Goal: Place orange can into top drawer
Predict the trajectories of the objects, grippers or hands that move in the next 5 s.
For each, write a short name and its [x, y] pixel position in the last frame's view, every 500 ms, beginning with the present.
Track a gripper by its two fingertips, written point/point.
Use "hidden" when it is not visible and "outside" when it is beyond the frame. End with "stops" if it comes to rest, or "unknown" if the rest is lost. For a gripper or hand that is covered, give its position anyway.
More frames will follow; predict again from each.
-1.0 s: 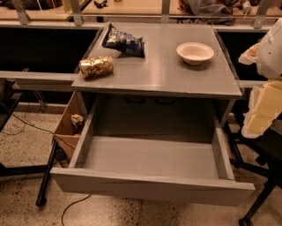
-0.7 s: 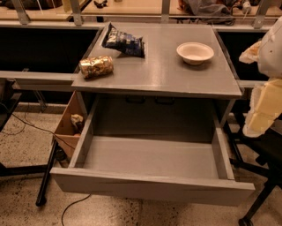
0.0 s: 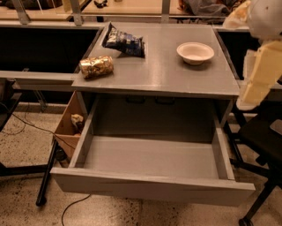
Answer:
orange can: [97, 67] [97, 67] [97, 67] [97, 67] [97, 67] [97, 67] [97, 67] [97, 67] [99, 67] [111, 71] [121, 75]
robot gripper: [244, 106]/[226, 25] [202, 72]/[192, 6] [155, 50]/[151, 0] [105, 35]/[107, 0] [82, 29]/[87, 0] [70, 32]/[78, 1] [63, 55]/[75, 19] [66, 78]/[78, 40] [77, 93]/[87, 55] [84, 89]/[92, 52] [88, 79]/[94, 44]

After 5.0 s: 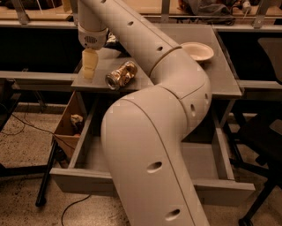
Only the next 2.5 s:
orange can: [121, 75] [127, 84] hidden hidden hidden [129, 157]
robot gripper: [88, 79]/[94, 44] [89, 78]/[93, 43] [89, 77]/[91, 42] [89, 78]/[92, 42] [91, 83]/[97, 47] [94, 88]/[101, 51]

